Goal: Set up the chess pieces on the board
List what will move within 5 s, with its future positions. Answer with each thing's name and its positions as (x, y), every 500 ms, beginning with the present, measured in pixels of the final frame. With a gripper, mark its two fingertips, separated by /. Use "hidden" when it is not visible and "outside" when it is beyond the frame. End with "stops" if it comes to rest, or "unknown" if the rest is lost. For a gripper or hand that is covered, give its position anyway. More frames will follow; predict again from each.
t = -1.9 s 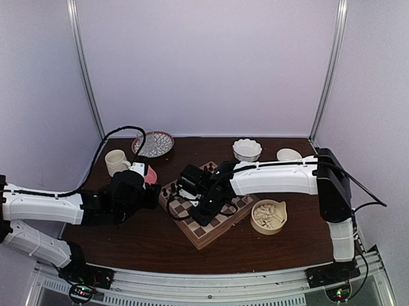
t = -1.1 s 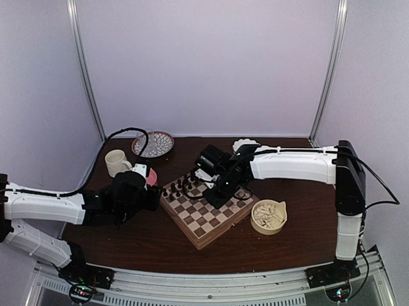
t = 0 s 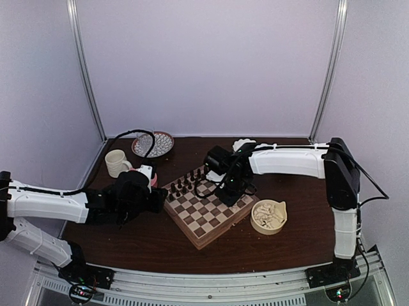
robot's left gripper: (156, 189)/(167, 192) (156, 190)/(168, 192) (157, 189)/(169, 192) (158, 190)/(170, 193) (158, 189)/(171, 193) (158, 187)/(181, 195) (166, 189)/(188, 199) (169, 189)/(189, 200) stops
robot's right gripper: (229, 200)/(230, 198) (229, 200)/(230, 199) (228, 201)/(230, 199) (226, 203)/(230, 198) (226, 199)/(231, 194) (241, 176)/(250, 170) (261, 192)/(270, 188) (265, 205)/(274, 203) (268, 209)/(275, 209) (269, 210)/(274, 210) (271, 212)/(274, 212)

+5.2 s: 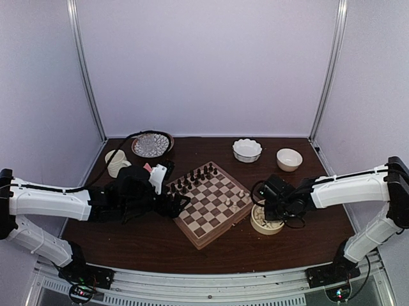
white chess piece: hidden hidden hidden hidden (240, 204) (240, 203) (240, 203) (243, 203) (248, 203) stops
robot's right gripper: (272, 211)/(275, 211) (270, 204)/(272, 204) (251, 206)/(253, 205) (244, 206)/(246, 205) (245, 203)/(247, 202) (244, 203)/(246, 202) (243, 203)/(245, 201) (241, 201)/(245, 198) (245, 202)/(252, 198) (252, 202)/(260, 196) (248, 203)/(257, 198)

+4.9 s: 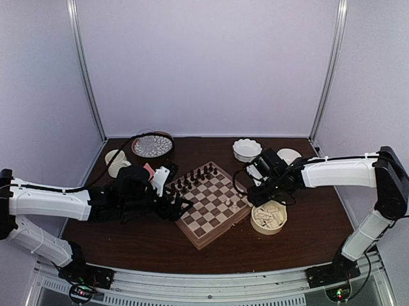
white chess piece: (249, 203) hidden hidden hidden hidden hidden (220, 211) (215, 218) hidden hidden hidden
robot's left gripper: (175, 193)/(192, 204) (175, 193)/(192, 204) (175, 193)/(192, 205) (175, 194)/(193, 205) (176, 194)/(193, 206) (182, 195)/(196, 207) (201, 208)/(207, 220) (212, 217)/(216, 226) (216, 218)/(218, 224) (217, 220)/(218, 223) (218, 221)/(219, 223)
robot's right gripper: (249, 199)/(258, 195) (247, 202)/(253, 199) (247, 204)/(252, 202) (249, 199)/(252, 198) (252, 197)/(255, 195) (242, 197)/(244, 195) (220, 217)/(222, 212) (216, 225)/(218, 221) (217, 224)/(218, 218) (218, 224)/(221, 218) (220, 226)/(228, 206)

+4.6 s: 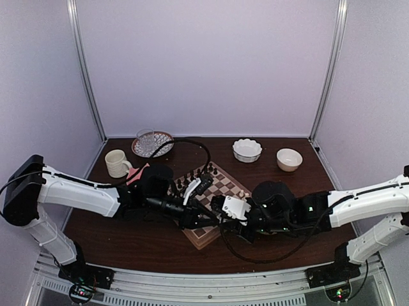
white chess piece: hidden hidden hidden (211, 215) (210, 212) (208, 210) (220, 200) (232, 189) (237, 190) (240, 193) hidden
robot's left gripper: (217, 221)/(218, 223) (216, 221)/(216, 224) (211, 216)/(211, 219) (206, 213)/(207, 215) (205, 209)/(205, 212) (204, 208)/(204, 211) (205, 208)/(205, 213) (200, 200)/(205, 212) (193, 200)/(202, 213) stops
robot's right gripper: (219, 225)/(221, 217) (223, 221)/(231, 202) (224, 205)/(228, 194) (216, 210)/(217, 202) (214, 210)/(214, 204) (212, 214)/(212, 210) (212, 214)/(212, 213) (232, 191)/(233, 190) (252, 193)/(253, 193) (248, 196)/(249, 195) (246, 198)/(247, 198)

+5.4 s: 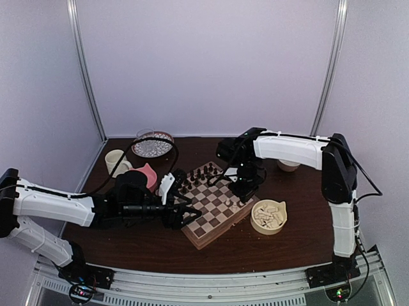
robot's left gripper: (192, 202)/(201, 214) (192, 202)/(201, 214) (192, 201)/(202, 213) (193, 205)/(203, 217) (194, 200)/(206, 211) (192, 199)/(205, 210) (195, 200)/(208, 213) (197, 204)/(210, 216) stops
robot's right gripper: (245, 201)/(246, 200) (244, 201)/(246, 199) (242, 200)/(246, 196) (231, 185)/(237, 181) (216, 185)/(220, 184) (220, 177)/(223, 179) (216, 180)/(218, 183) (226, 174)/(229, 177) (252, 171)/(264, 176) (273, 180)/(284, 181) (271, 203)/(278, 202)

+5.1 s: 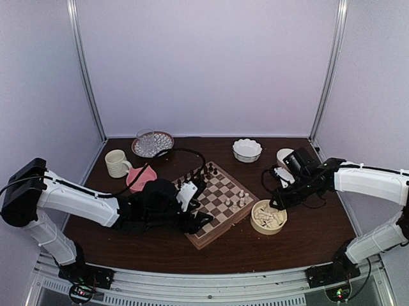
tall white chess piece: (268, 217) hidden hidden hidden hidden hidden (265, 203) (260, 201) (248, 206) (240, 207) (229, 215)
small white chess piece: (265, 218) hidden hidden hidden hidden hidden (262, 207) (255, 205) (242, 207) (232, 208) (222, 216)
robot's left gripper: (200, 205)/(212, 219) (201, 206)/(213, 219) (201, 207)/(213, 220) (202, 206)/(214, 220) (203, 207)/(215, 221) (203, 208)/(215, 222) (204, 210)/(215, 224) (212, 212)/(221, 227) (220, 222)/(223, 238) (214, 214)/(217, 233) (207, 212)/(212, 233)
robot's right gripper: (270, 205)/(277, 203) (261, 216)/(268, 212) (260, 214)/(265, 211) (269, 205)/(274, 203) (267, 215)/(274, 211) (266, 215)/(270, 213) (267, 205)/(270, 203) (262, 202)/(264, 200) (248, 210)/(249, 208) (240, 211)/(241, 209) (228, 221)/(228, 219)

